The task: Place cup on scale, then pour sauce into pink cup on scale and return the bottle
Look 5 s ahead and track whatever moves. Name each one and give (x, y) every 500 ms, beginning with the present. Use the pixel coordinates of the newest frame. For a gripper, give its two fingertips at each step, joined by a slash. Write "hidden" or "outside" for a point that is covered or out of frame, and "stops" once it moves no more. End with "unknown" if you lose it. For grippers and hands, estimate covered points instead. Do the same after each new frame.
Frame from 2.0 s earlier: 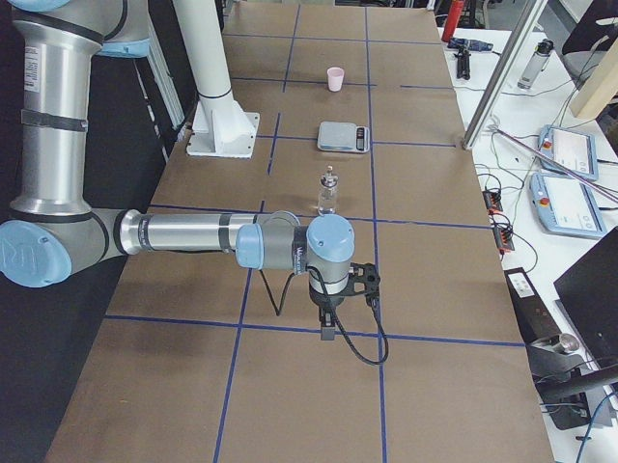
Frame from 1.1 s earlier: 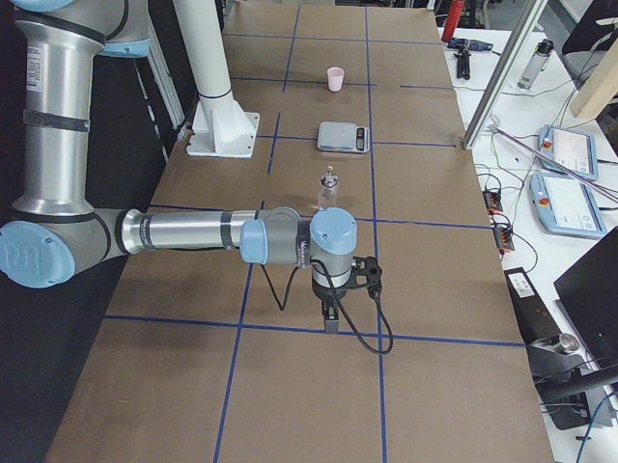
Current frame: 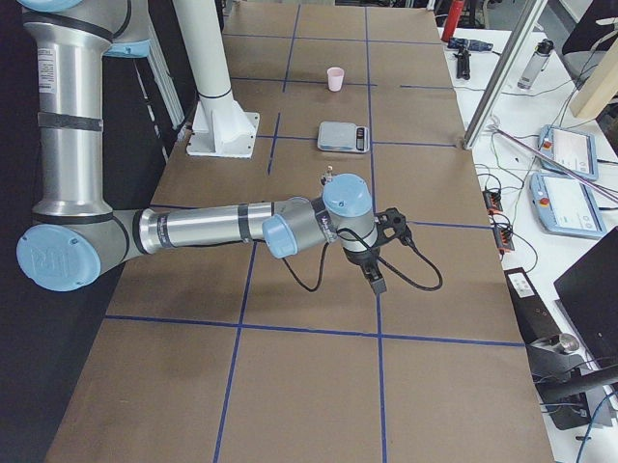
pink cup: (335, 79) (335, 79) (335, 79) (335, 79) (335, 79) (335, 79) (335, 79) (335, 79) (342, 91) (347, 105) (347, 118)
robot's left gripper: outside outside (369, 8)/(364, 13) (350, 41)/(349, 46) (340, 62)/(340, 66) (338, 65)/(338, 69) (336, 70)/(336, 70) (338, 69)/(338, 69) (344, 75)/(344, 75) (353, 99)/(353, 99) (351, 108)/(351, 108)
robot's right gripper: (362, 260)/(377, 289) (360, 250)/(375, 279) (357, 252)/(371, 281) (353, 256)/(366, 286) (351, 258)/(364, 288) stops

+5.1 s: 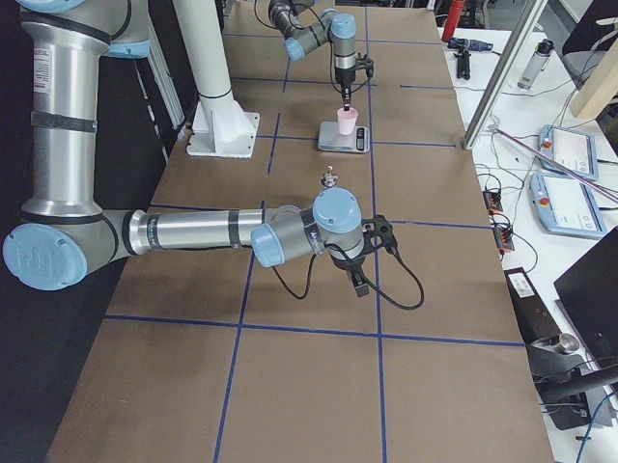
robot's left gripper: (350, 109)/(350, 109) (348, 111)/(348, 112) (347, 110)/(347, 113) (350, 92)/(349, 101) (365, 41)/(358, 54) outside outside stops
robot's right gripper: (348, 259)/(360, 289) (347, 259)/(360, 289) (348, 259)/(360, 289) (349, 255)/(362, 285) (352, 218)/(362, 248) (341, 168)/(345, 197) (326, 144)/(328, 171) (317, 152)/(318, 176) (312, 167)/(312, 188) (314, 178)/(314, 198) (316, 189)/(316, 208)

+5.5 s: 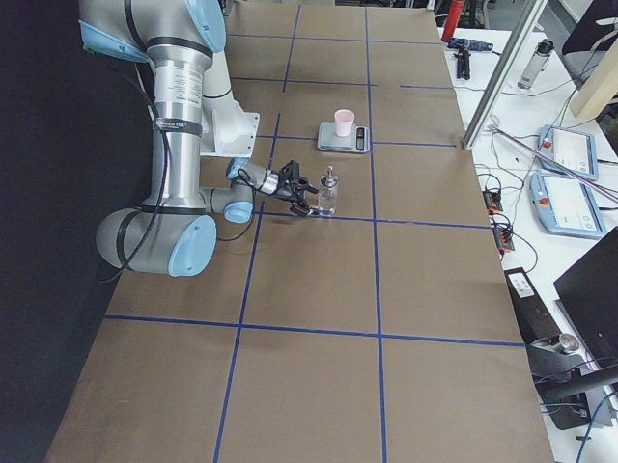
clear glass sauce bottle: (327, 195) (327, 195) (327, 195) (327, 195) (328, 194) (328, 193) (329, 191) (331, 183) (334, 161) (337, 140) (343, 134)
robot's right gripper: (318, 194)/(319, 213) (328, 189)/(328, 208) (331, 185)/(332, 204) (332, 188)/(333, 206) (333, 190)/(334, 206) (335, 191)/(335, 204) (335, 189)/(336, 203) (337, 180)/(338, 193) (340, 164)/(344, 172) (343, 142)/(348, 147) (345, 133)/(350, 138)

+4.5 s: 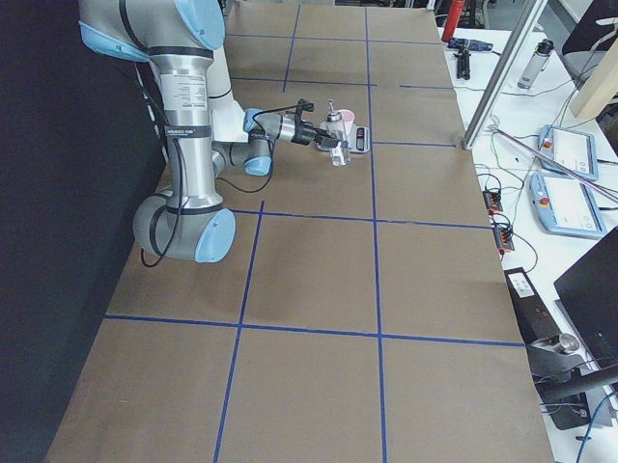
clear glass sauce bottle: (337, 138) (343, 134) (350, 129) (356, 127) (357, 136) stops
robot's right gripper: (343, 141)/(348, 145) (346, 133)/(351, 137) (355, 133)/(360, 133) (360, 137)/(365, 133) (361, 145)/(366, 139) (360, 141)/(363, 132) (359, 138)/(363, 127) (360, 135)/(364, 122) stops

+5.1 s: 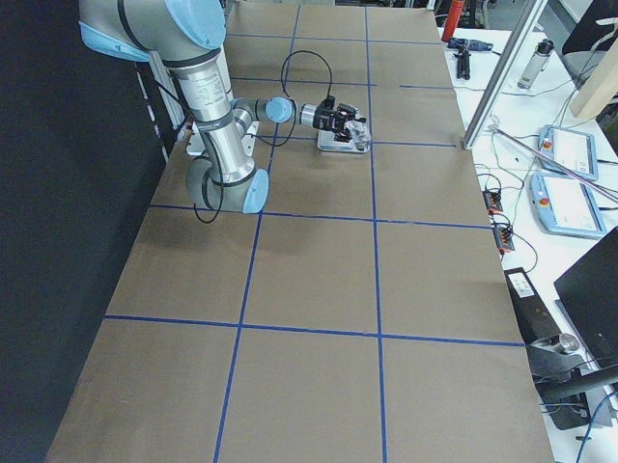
clear glass sauce bottle: (357, 132) (358, 133) (359, 133) (358, 131) (354, 126) (349, 121) (344, 119) (341, 124) (337, 129) (335, 149) (333, 169)
robot's right gripper: (364, 137)/(366, 123) (364, 137)/(367, 123) (365, 137)/(367, 123) (365, 136)/(367, 122) (364, 134)/(366, 122) (357, 128)/(360, 120) (350, 127)/(353, 127) (345, 120)/(349, 127) (343, 128)/(345, 140) (341, 148)/(342, 161) (339, 168)/(339, 181)

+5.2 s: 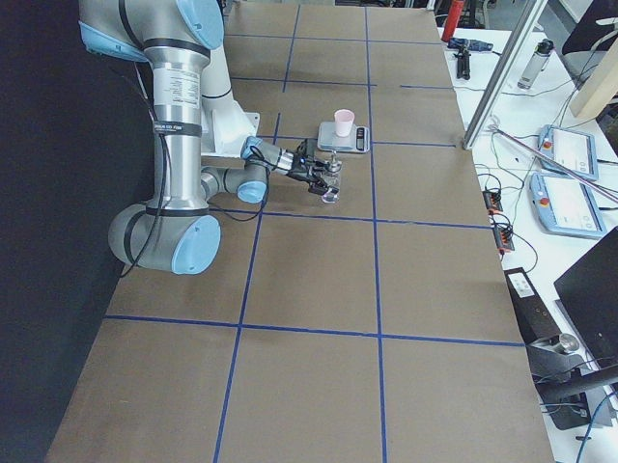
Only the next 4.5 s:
clear glass sauce bottle: (332, 179) (330, 193) stops
robot's right gripper: (338, 179)/(338, 193) (337, 192)/(338, 205) (337, 193)/(338, 206) (338, 191)/(338, 205) (336, 187)/(337, 206) (336, 186)/(337, 205) (331, 184)/(332, 202) (320, 187)/(321, 206) (313, 194)/(315, 214) (311, 207)/(313, 228)

